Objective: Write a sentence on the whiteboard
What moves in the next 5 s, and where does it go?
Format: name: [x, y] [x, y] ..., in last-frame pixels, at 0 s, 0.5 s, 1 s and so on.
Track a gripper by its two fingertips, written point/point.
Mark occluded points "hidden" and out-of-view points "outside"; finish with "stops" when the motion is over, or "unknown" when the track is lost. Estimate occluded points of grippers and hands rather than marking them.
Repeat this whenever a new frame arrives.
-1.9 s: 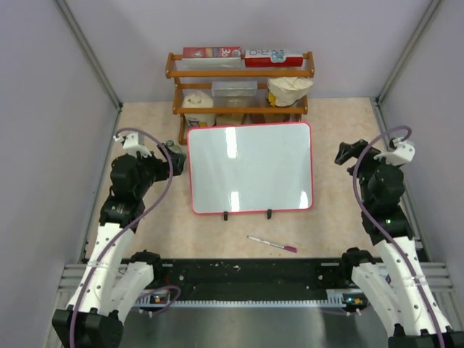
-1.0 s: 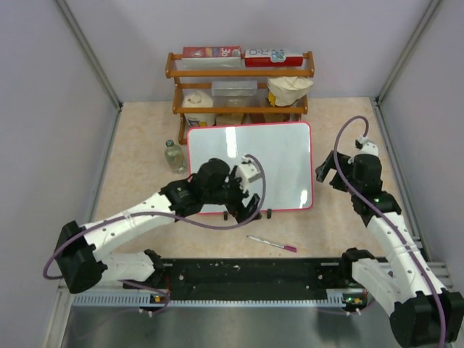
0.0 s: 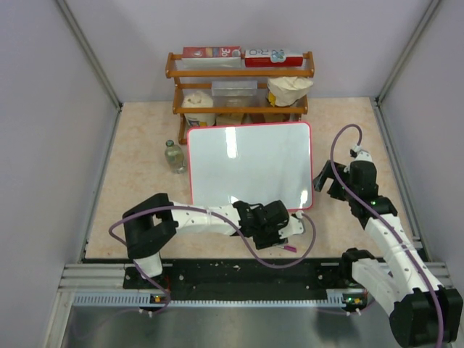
white marker with magenta cap: [273, 244] hidden hidden [268, 206] [258, 175] [259, 175] [262, 172] [263, 170] [260, 170] [256, 175] [254, 182]
robot's left gripper: [265, 233]/[268, 245] [266, 239]/[266, 240] [264, 242]/[264, 242] [260, 208]/[260, 208] [253, 180]/[253, 180] [254, 181]/[255, 183] [252, 186]/[254, 190] [253, 188]/[253, 188] [249, 191]/[249, 191] [245, 194]/[245, 194] [242, 202]/[242, 202]
robot's right gripper: [314, 181]/[337, 188] [313, 181]/[336, 188] [312, 179]/[335, 185] [307, 155]/[326, 155] [261, 173]/[269, 170] [255, 171]/[255, 171] [259, 166]/[259, 166] [257, 169]/[268, 166] [274, 169]/[283, 162] [284, 186]/[293, 175] [284, 194]/[290, 185]

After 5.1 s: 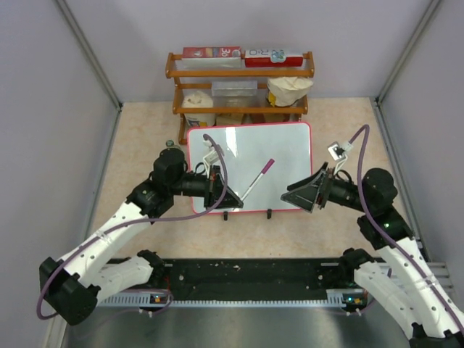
white marker with magenta cap: [254, 183] [257, 190] [260, 198] [261, 201] [261, 203] [269, 200] [285, 194] [289, 193] [290, 193] stops
robot's left gripper: [243, 203]/[243, 203] [245, 207]/[245, 207] [244, 214]/[244, 214] [244, 217]/[244, 217] [244, 219]/[244, 219] [233, 200]/[243, 214] [202, 201]/[222, 203] [210, 224]/[227, 226] [221, 221]/[232, 221] [225, 217]/[227, 217] [227, 222]/[228, 222]
robot's right gripper: [282, 195]/[287, 187] [258, 202]/[260, 193] [254, 203]/[254, 197] [251, 205]/[251, 202] [252, 207]/[253, 206] [260, 200]/[261, 199] [277, 191]/[279, 190] [281, 191]/[282, 191] [283, 191]/[284, 191] stops

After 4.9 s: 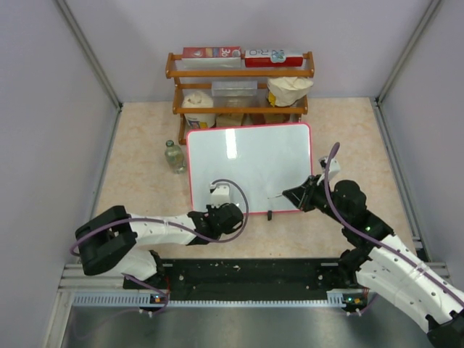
red-framed whiteboard: [250, 169] [257, 182] [269, 193] stops
white marker with magenta cap: [292, 193] [293, 193] [294, 193] [295, 193] [299, 193] [301, 193] [302, 193] [301, 194] [300, 194] [298, 194] [296, 194]
robot's left gripper: [226, 220]/[227, 220] [233, 234]/[235, 234] [239, 244]/[244, 245] [242, 250]/[256, 255] [237, 250]/[255, 258] [225, 218]/[248, 224] [206, 181]/[227, 183] [183, 182]/[195, 173] stops
robot's right gripper: [284, 191]/[286, 191] [285, 191]/[286, 191] [286, 191]/[288, 191] [288, 191]/[289, 191] [291, 191]/[293, 191] [295, 190]/[296, 189] [294, 191]/[296, 191] [294, 192]/[296, 191] [293, 192]/[295, 192] [291, 192]/[293, 191] [289, 192]/[291, 192]

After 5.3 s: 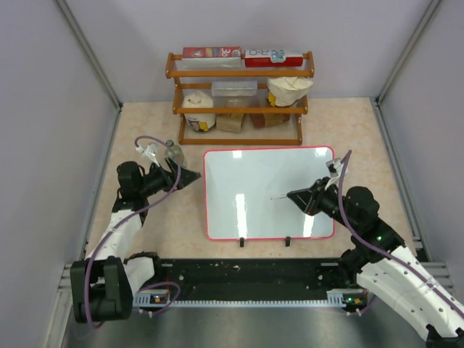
white marker with magenta cap: [296, 194] [294, 192] [289, 186] [284, 179] [274, 170] [260, 163] [252, 158] [251, 157] [251, 160] [253, 165] [255, 169]
robot's left gripper: [189, 177]/[199, 174] [202, 175]/[212, 174] [210, 174]/[216, 175] [215, 176]/[215, 177] [214, 181]/[214, 181] stops
robot's right gripper: [288, 193]/[290, 192] [288, 190]/[289, 190] [285, 190]/[287, 190] [279, 182]/[280, 182] [268, 165]/[270, 165] [249, 164]/[251, 163] [242, 157]/[244, 156] [242, 156]/[244, 155] [242, 158]/[244, 158] [244, 166]/[246, 165] [246, 170]/[248, 169]

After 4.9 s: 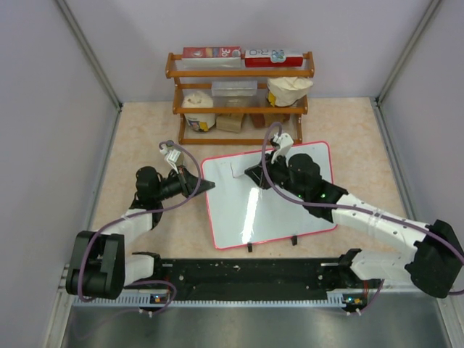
white marker with magenta cap: [254, 170] [256, 162] [255, 161] [255, 161] [255, 161] [254, 164] [259, 168] [263, 168] stops
robot's right gripper: [246, 171]/[247, 170] [249, 161]/[251, 160] [250, 157]/[252, 156] [249, 157]/[251, 156] [247, 161]/[249, 160] [247, 164]/[248, 164] [251, 167]/[252, 166] [255, 169]/[256, 168] [257, 161]/[259, 160] stops

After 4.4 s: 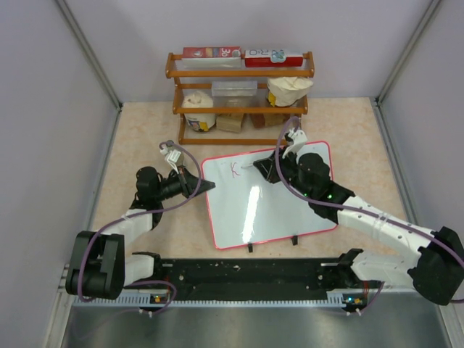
robot's right gripper: [255, 162]/[257, 161] [256, 162]/[257, 162] [257, 166]/[259, 166] [258, 169]/[260, 168] [256, 154]/[257, 154] [255, 155]/[256, 155] [256, 161]/[258, 160] [261, 159]/[263, 159] [260, 161]/[261, 161] [261, 165]/[263, 164] [262, 169]/[263, 168]

